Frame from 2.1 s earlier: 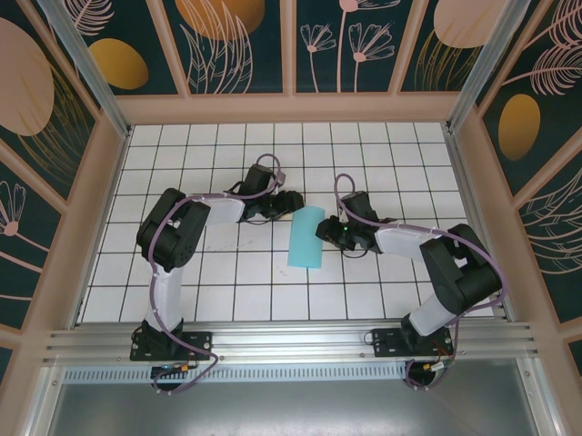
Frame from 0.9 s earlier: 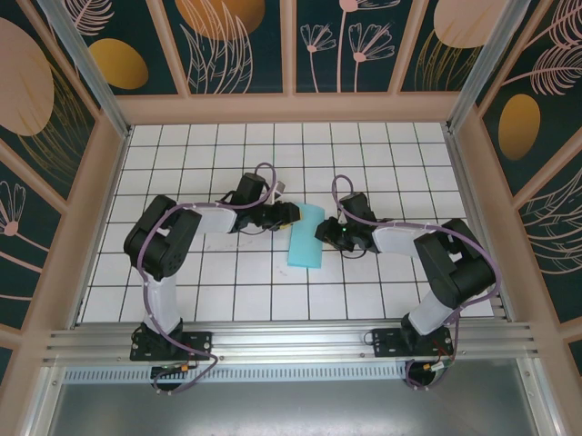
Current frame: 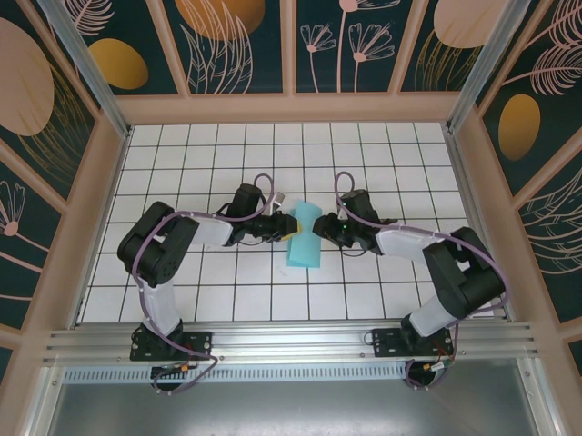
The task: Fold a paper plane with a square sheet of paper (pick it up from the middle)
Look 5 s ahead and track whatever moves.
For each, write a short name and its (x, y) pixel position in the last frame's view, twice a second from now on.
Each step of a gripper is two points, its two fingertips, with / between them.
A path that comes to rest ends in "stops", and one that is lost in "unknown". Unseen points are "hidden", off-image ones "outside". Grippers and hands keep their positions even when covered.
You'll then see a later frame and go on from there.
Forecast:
robot's left gripper: (298, 232)/(301, 230) (297, 230)/(299, 229) (297, 230)/(299, 229) (297, 229)/(299, 228) (294, 228)/(298, 225) (261, 212)/(273, 204) (253, 217)/(262, 211) (261, 239)/(263, 238) (273, 249)/(273, 249) (280, 254)/(280, 254) (279, 259)/(279, 259)
robot's right gripper: (314, 229)/(322, 233) (293, 255)/(306, 252) (288, 264)/(303, 255) (292, 257)/(298, 253) (298, 255)/(299, 254) (292, 251)/(292, 251) (285, 236)/(285, 235) (285, 253)/(286, 253) stops

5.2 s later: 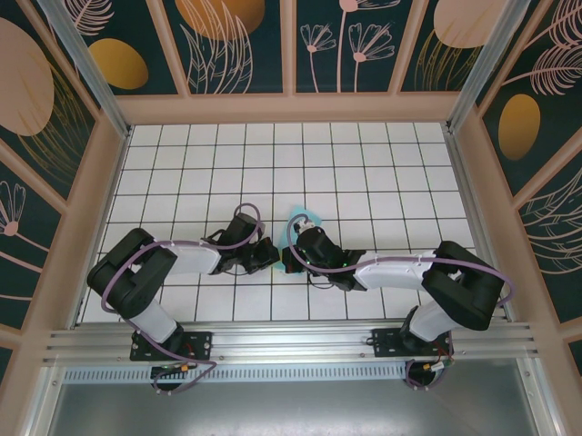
robot's left gripper: (279, 259)/(279, 259) (279, 258)/(279, 258) (279, 258)/(279, 258) (280, 257)/(280, 257) (280, 257)/(280, 257) (280, 257)/(280, 257) (280, 257)/(280, 257) (280, 257)/(280, 257) (275, 256)/(278, 255) (288, 232)/(289, 231) (291, 237)/(292, 237)
robot's right gripper: (284, 253)/(285, 253) (294, 251)/(295, 251) (303, 250)/(303, 250) (304, 247)/(304, 247) stops

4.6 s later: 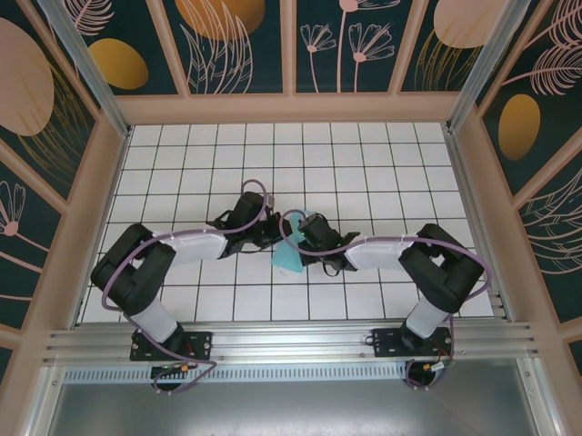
robot's right gripper: (307, 247)/(308, 246) (307, 246)/(308, 246) (307, 246)/(307, 246) (306, 246)/(308, 246) (298, 232)/(301, 231) (290, 250)/(290, 250) (293, 257)/(294, 257) (295, 259)/(296, 260) (296, 262)/(297, 262) (298, 266)/(299, 266) (299, 270)/(300, 269)

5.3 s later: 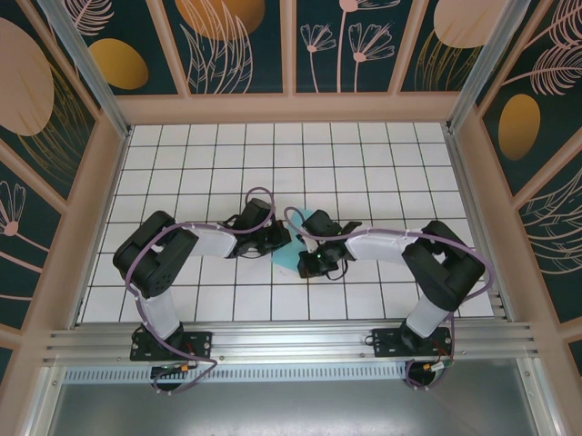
robot's left gripper: (289, 240)/(289, 240) (289, 240)/(290, 240) (289, 240)/(290, 240) (287, 233)/(287, 233) (281, 222)/(283, 222) (292, 239)/(292, 239) (290, 241)/(291, 241) (288, 239)/(288, 239) (284, 233)/(284, 233) (275, 222)/(275, 222) (293, 235)/(294, 235)
robot's right gripper: (302, 275)/(304, 274) (294, 261)/(295, 260) (295, 268)/(296, 268) stops

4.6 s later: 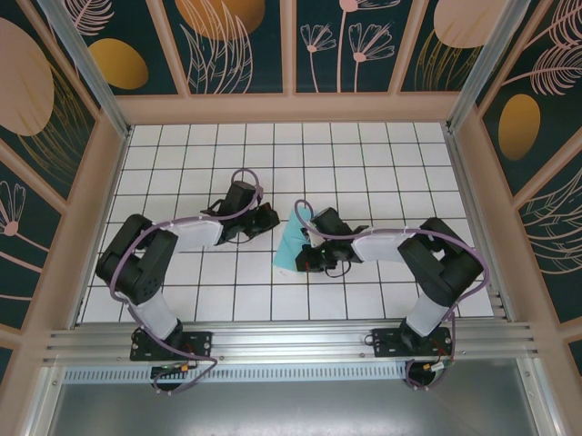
robot's left gripper: (278, 221)/(278, 221) (294, 238)/(294, 238) stops
robot's right gripper: (298, 269)/(298, 269) (298, 268)/(298, 269) (297, 267)/(297, 267) (291, 252)/(292, 252) (292, 253)/(293, 253) (295, 257)/(295, 257) (306, 270)/(306, 270) (294, 250)/(294, 250) (291, 247)/(292, 247) (291, 250)/(292, 250) (299, 266)/(300, 266)

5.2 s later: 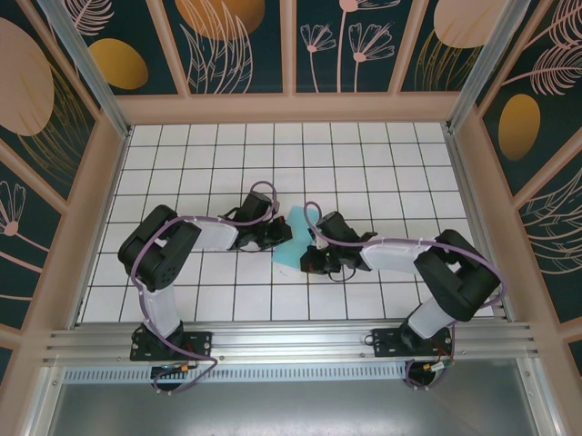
robot's left gripper: (291, 236)/(291, 236) (291, 236)/(291, 236) (293, 239)/(293, 239) (295, 252)/(295, 252) (292, 247)/(292, 247) (284, 234)/(284, 234) (278, 216)/(279, 215) (288, 223)/(289, 222) (291, 232)/(291, 232) stops
robot's right gripper: (302, 268)/(302, 268) (297, 264)/(298, 264) (297, 264)/(298, 264) (296, 264)/(297, 264) (297, 263)/(297, 263) (297, 263)/(297, 263) (298, 258)/(301, 258) (310, 242)/(320, 246) (305, 244)/(315, 249) (303, 242)/(311, 247) (300, 239)/(307, 244)

